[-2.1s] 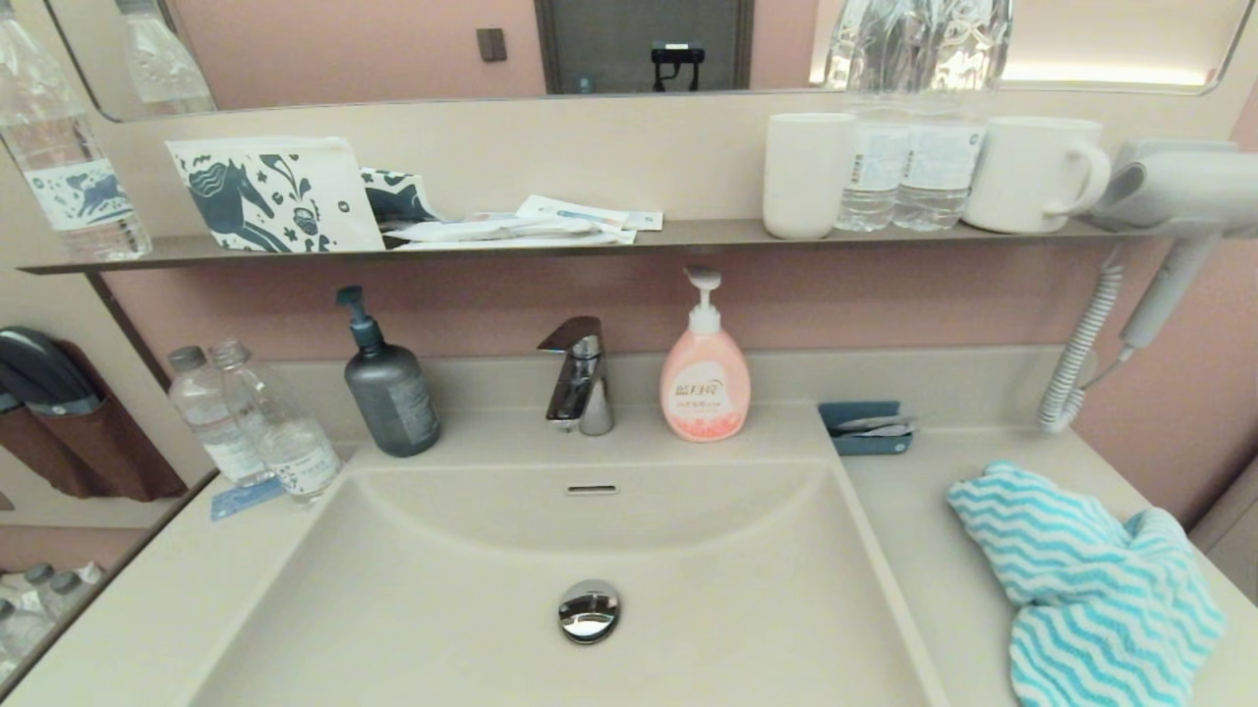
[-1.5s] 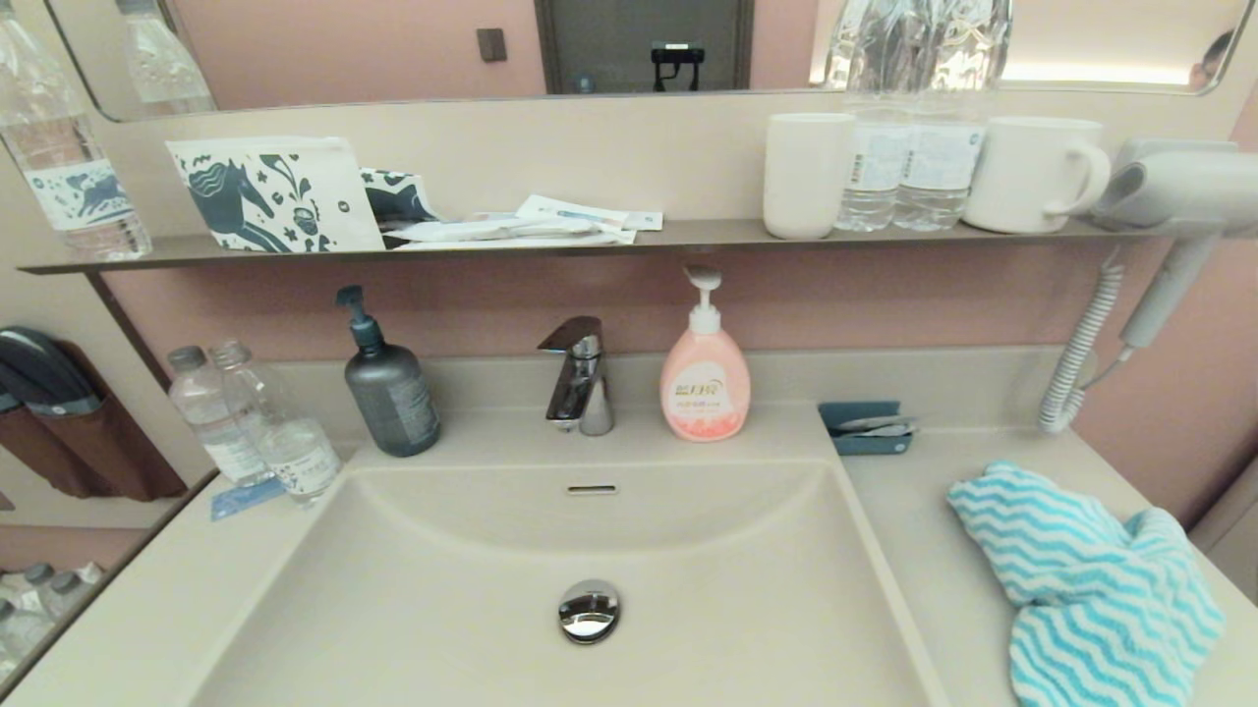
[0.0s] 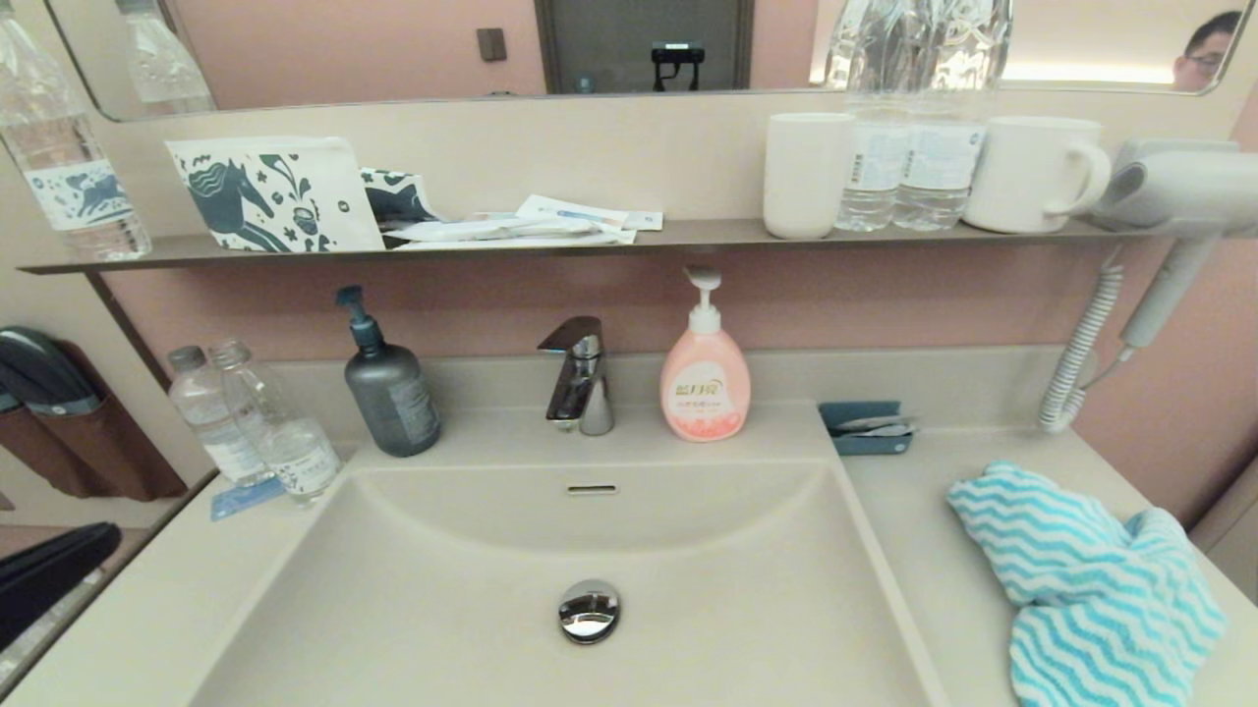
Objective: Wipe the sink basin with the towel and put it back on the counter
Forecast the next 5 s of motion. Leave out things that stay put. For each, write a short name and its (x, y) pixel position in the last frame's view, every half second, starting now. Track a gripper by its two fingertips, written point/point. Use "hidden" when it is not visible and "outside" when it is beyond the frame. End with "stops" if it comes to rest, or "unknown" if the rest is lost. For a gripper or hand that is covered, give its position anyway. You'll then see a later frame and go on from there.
robot's left gripper: (105, 536)/(108, 537) (326, 440)/(328, 441) (487, 411)/(489, 412) (563, 387)/(565, 387) (552, 360)/(553, 361) (532, 343)/(534, 344) (517, 336)/(519, 337) (518, 348)/(520, 348) (537, 351)/(539, 352) (541, 339)/(542, 340) (546, 330)/(548, 330)

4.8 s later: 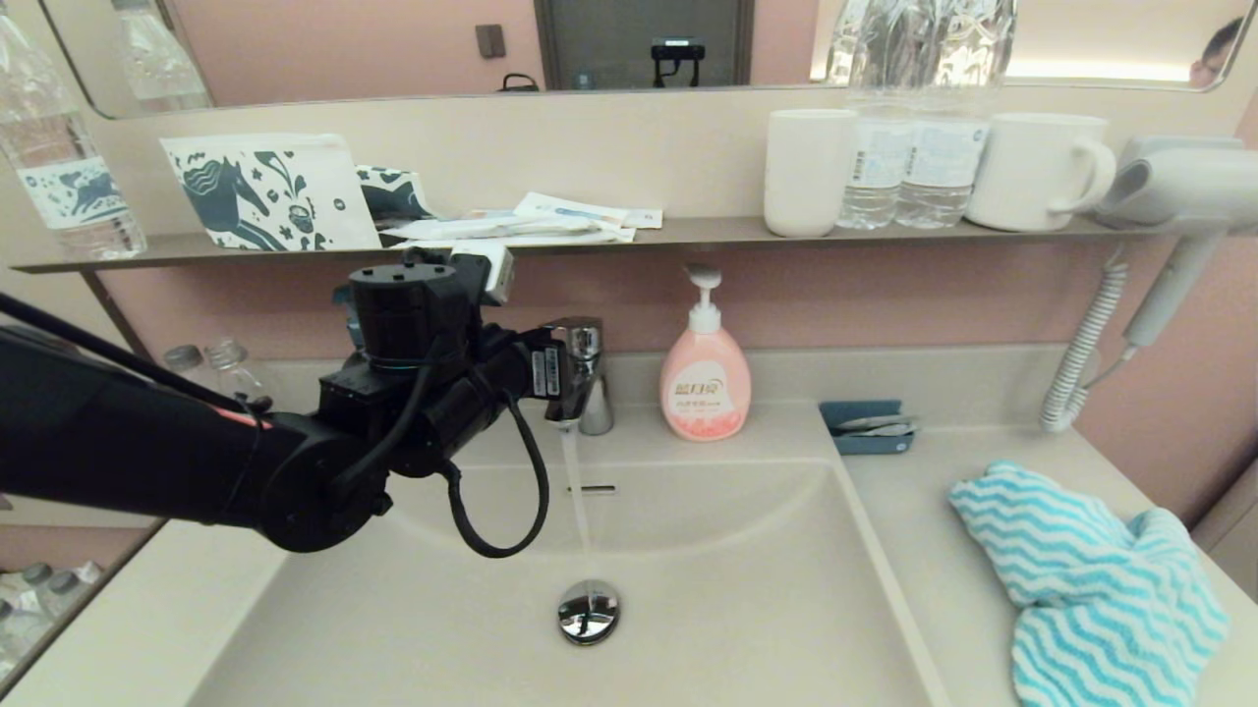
robot's left gripper: (545, 332)/(547, 332) (552, 322)/(553, 322) (543, 328)/(545, 328) (531, 308)/(532, 309) (556, 295)/(557, 295) (567, 307)/(568, 307) (572, 335)/(573, 336) (567, 371)/(568, 371) (493, 410)/(495, 410) (340, 404)/(342, 404) (13, 480)/(17, 480)

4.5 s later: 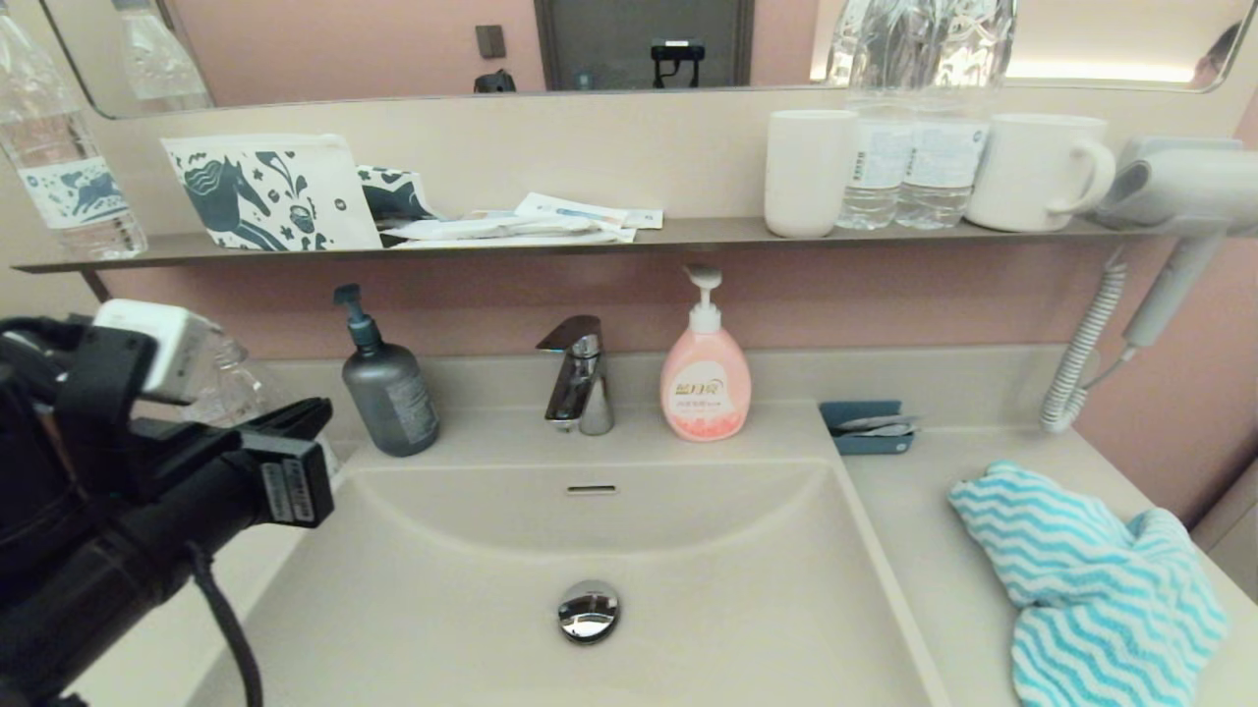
robot's left gripper: (326, 404)/(328, 405) outside outside outside outside stops

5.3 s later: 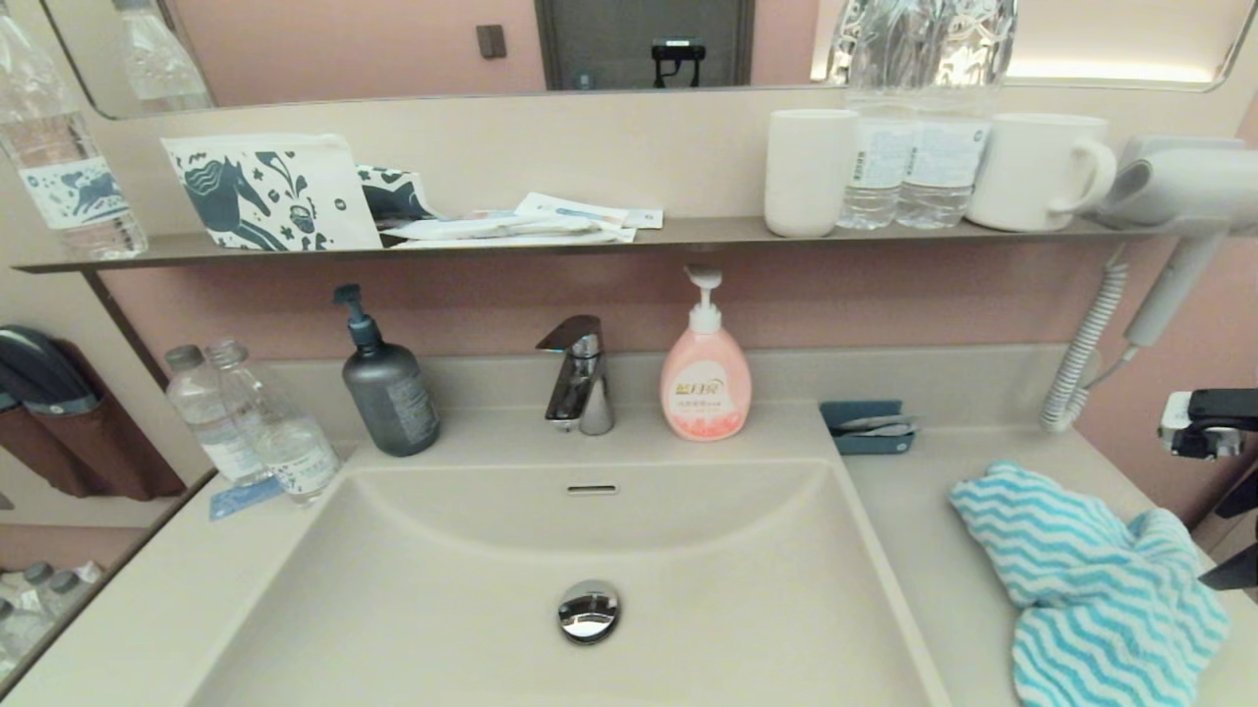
blue and white zigzag towel: (1093, 585) (1093, 585) (1091, 585) (1073, 588) (1073, 593) (1089, 574) (1076, 543) (945, 498) (756, 514) (668, 591) (678, 648)
robot's right gripper: (1205, 566)/(1220, 496) (1141, 588)/(1153, 510) (1095, 570)/(1115, 496) (1044, 592)/(1061, 519) (1058, 596)/(1065, 554) (1095, 569)/(1095, 565) (1114, 489)/(1114, 485) (972, 419)/(973, 415) (759, 430)/(762, 428) (668, 532)/(672, 530) (673, 623)/(677, 620)

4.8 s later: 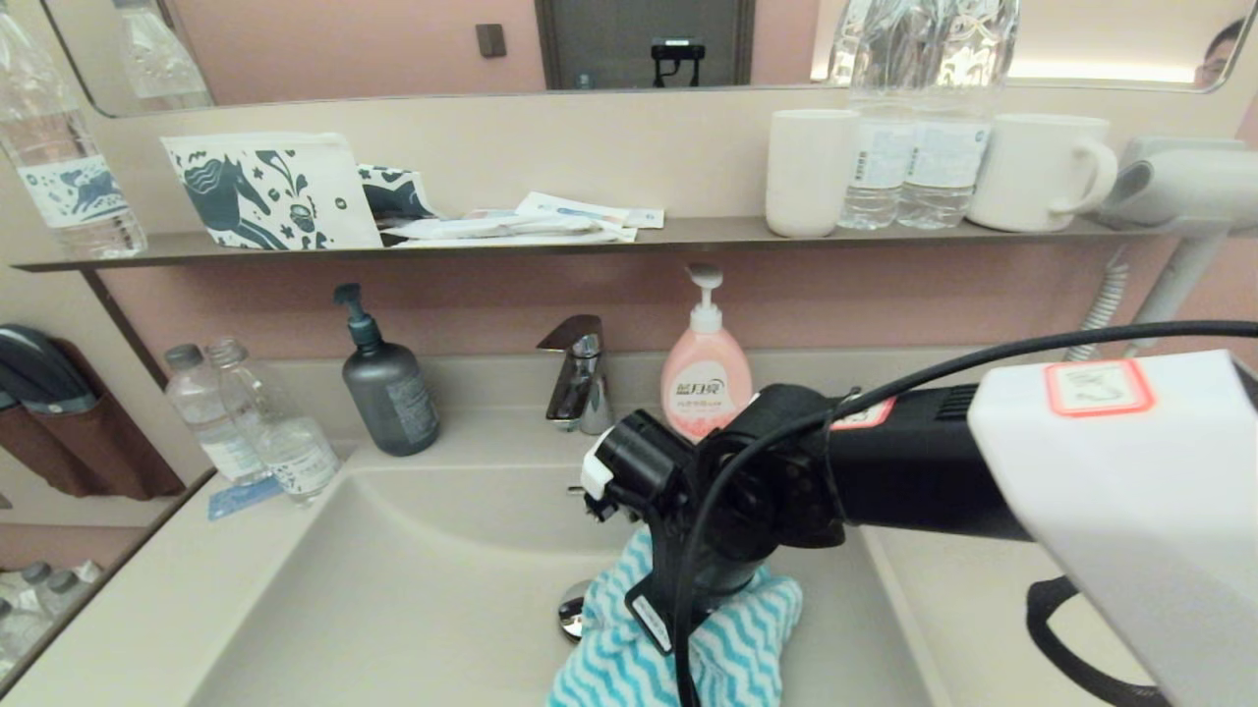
blue and white zigzag towel: (674, 636) (676, 654) (673, 664) (629, 672) (575, 674) (521, 658) (497, 625) (497, 586) (514, 575) (539, 570) (582, 564)
robot's right gripper: (665, 593)/(669, 591) (687, 653)/(690, 650) (687, 694)/(689, 691) (630, 691)/(633, 688) (569, 681)/(572, 679) (519, 654)/(523, 652) (483, 604)/(487, 602) (464, 553)/(468, 551) (509, 553)/(512, 552) (562, 540)/(565, 538) (618, 539)/(621, 538)

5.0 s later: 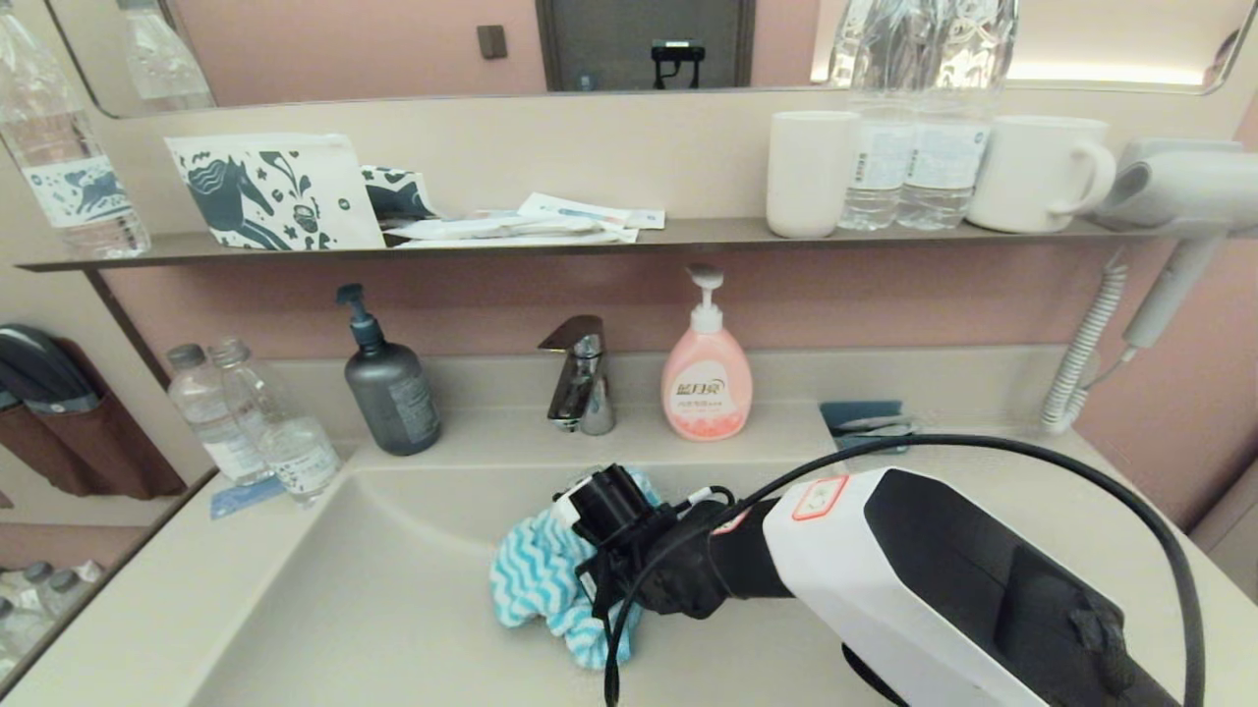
blue and white zigzag towel: (582, 564) (658, 575) (708, 571) (758, 583) (784, 613) (770, 645) (735, 671) (721, 681) (737, 660) (729, 661) (712, 672)
robot's right gripper: (618, 539)/(621, 538) (681, 530)/(683, 528) (729, 512)/(732, 510) (792, 529)/(795, 527) (831, 581)/(834, 577) (826, 688)/(828, 683) outside outside (752, 694)/(756, 691) (773, 697)/(776, 694) outside

